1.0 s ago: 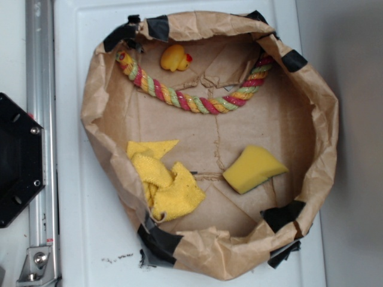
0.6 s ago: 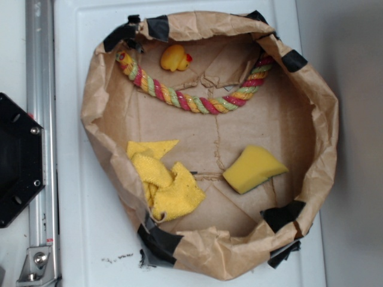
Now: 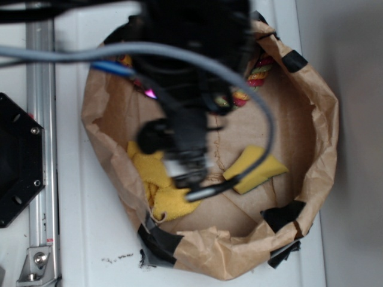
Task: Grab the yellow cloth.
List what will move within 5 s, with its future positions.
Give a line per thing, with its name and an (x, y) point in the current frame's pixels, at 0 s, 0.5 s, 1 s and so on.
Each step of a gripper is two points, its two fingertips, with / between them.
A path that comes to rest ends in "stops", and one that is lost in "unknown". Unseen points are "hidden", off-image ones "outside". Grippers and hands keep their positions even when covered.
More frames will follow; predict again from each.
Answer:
yellow cloth: (165, 181) (165, 181) (161, 182) (158, 177) (163, 158) (163, 158) (163, 158) (163, 158) (163, 158) hidden hidden
black robot gripper: (160, 103)/(208, 92) (191, 137)/(238, 141) (164, 165)/(210, 160) (154, 157)/(198, 154) (150, 99)/(196, 90) (175, 123)/(223, 115) (160, 144)/(208, 138) (157, 161)/(205, 156) (156, 173)/(202, 170) (156, 175)/(197, 173) (162, 173)/(187, 173)

